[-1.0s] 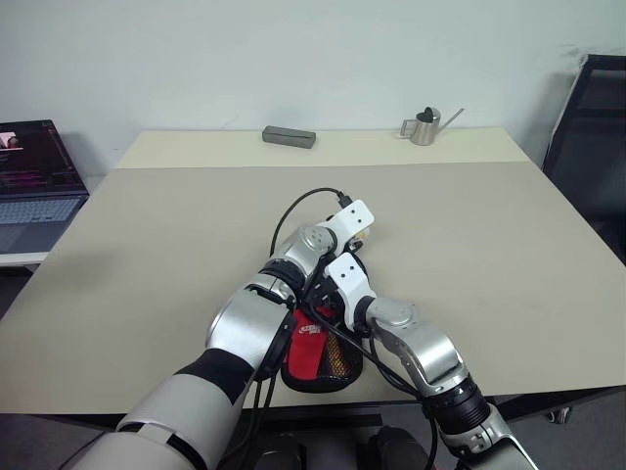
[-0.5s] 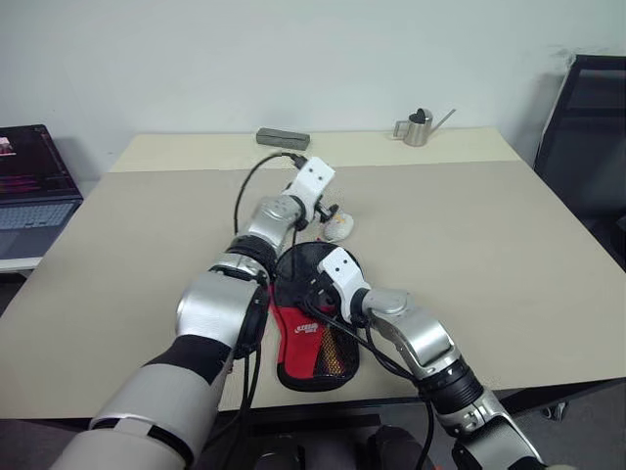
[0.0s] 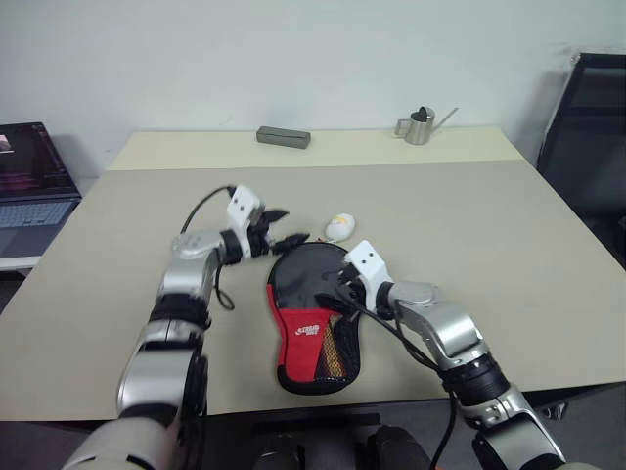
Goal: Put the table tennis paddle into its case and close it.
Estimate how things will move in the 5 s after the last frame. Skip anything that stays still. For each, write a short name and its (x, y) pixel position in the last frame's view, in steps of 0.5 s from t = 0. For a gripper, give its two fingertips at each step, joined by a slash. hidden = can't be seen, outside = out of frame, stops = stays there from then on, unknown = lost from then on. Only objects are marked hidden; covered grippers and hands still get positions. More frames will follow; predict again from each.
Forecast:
white plush zipper charm: (340, 227) (348, 225) (348, 225) (347, 225) (346, 226) (347, 227) (346, 230) (345, 231) (340, 230) (342, 223) (358, 218)
left gripper: (290, 211)/(310, 235) (312, 239)/(326, 273) (324, 256)/(335, 290) (340, 283)/(350, 317) (339, 282)/(346, 317) (338, 281)/(345, 316) (338, 283)/(345, 317) (337, 284)/(345, 319) (337, 287)/(344, 322) stops
right gripper: (330, 275)/(314, 297) (365, 258)/(344, 287) (398, 236)/(379, 265) (397, 236)/(378, 265) (393, 222)/(373, 250) (375, 211)/(353, 237) (361, 208)/(336, 223) (363, 215)/(337, 221) (344, 225)/(320, 235) (342, 223)/(327, 233) (356, 221)/(347, 231)

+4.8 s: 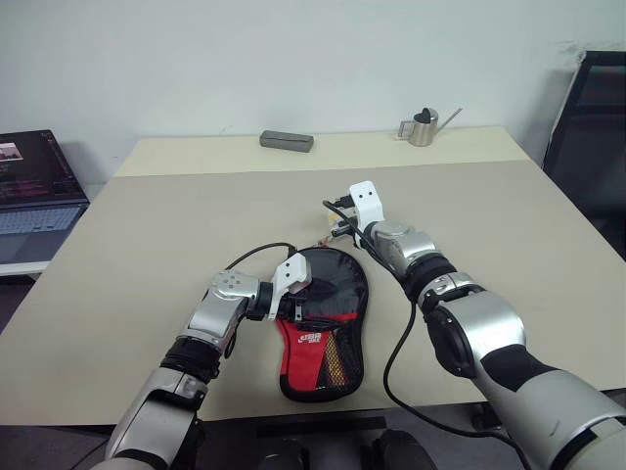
red and black paddle case: (320, 323) (323, 323) (326, 323) (330, 324) (335, 324) (339, 325) (342, 325) (343, 325) (339, 325) (328, 327) (330, 325)
white plush zipper charm: (343, 218) (379, 220) (400, 248) (402, 300) (399, 356) (399, 410) (394, 422) (385, 431) (360, 434) stops
left gripper: (337, 288)/(345, 324) (340, 289)/(349, 325) (343, 291)/(352, 326) (347, 292)/(355, 327) (352, 294)/(359, 329) (356, 295)/(362, 330) (359, 295)/(365, 330) (362, 295)/(367, 330) (354, 289)/(359, 324) (307, 264)/(322, 302) (270, 253)/(293, 283)
right gripper: (341, 221)/(332, 231) (378, 224)/(370, 235) (406, 246)/(399, 255) (410, 296)/(403, 308) (409, 354)/(403, 369) (411, 409)/(405, 428) (395, 411)/(397, 441) (383, 385)/(387, 423) (387, 270)/(378, 295) (400, 239)/(393, 258) (424, 221)/(418, 236)

